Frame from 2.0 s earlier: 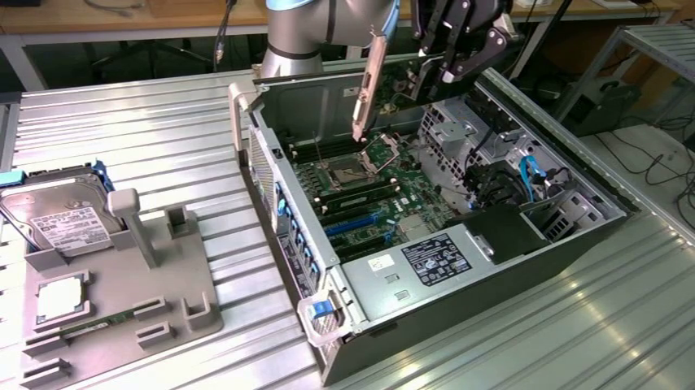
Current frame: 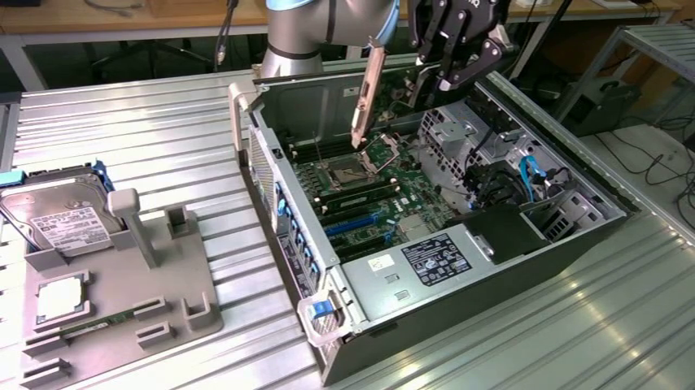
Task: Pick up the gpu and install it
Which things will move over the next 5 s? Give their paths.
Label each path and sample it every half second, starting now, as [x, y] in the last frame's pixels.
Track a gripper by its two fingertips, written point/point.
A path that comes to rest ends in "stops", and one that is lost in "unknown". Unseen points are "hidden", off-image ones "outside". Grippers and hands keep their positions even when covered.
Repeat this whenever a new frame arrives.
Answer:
green graphics card with black fan: [420, 89] [419, 90] [419, 91] [414, 102] [409, 111] [404, 122] [403, 124] [402, 126] [401, 129] [399, 133] [397, 136]
gripper: [423, 93]/[433, 102] [422, 94]/[432, 104] [422, 95]/[432, 105] [418, 104]/[428, 114] [416, 111]/[425, 120] [410, 125]/[419, 135] [410, 128]/[418, 137] [409, 129]/[417, 139] [408, 132]/[416, 142] [406, 135]/[415, 145] [405, 138]/[413, 148]

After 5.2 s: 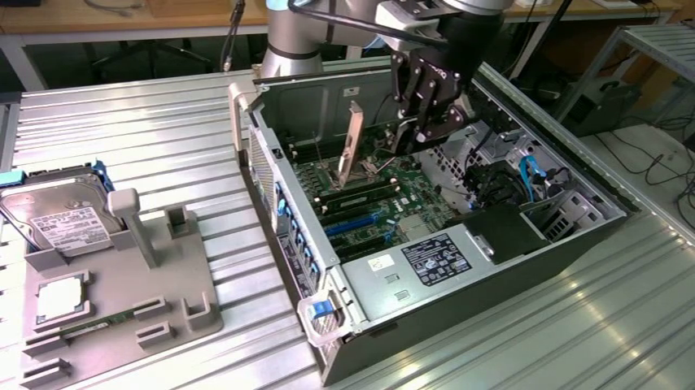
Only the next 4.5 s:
green graphics card with black fan: [396, 138] [395, 141] [394, 145] [393, 148] [392, 151] [391, 153] stops
gripper: [405, 139]/[413, 149] [403, 144]/[411, 153] [402, 148]/[409, 157] [400, 151]/[408, 160] [400, 153]/[407, 163] [399, 155]/[407, 164] [399, 156]/[406, 165] stops

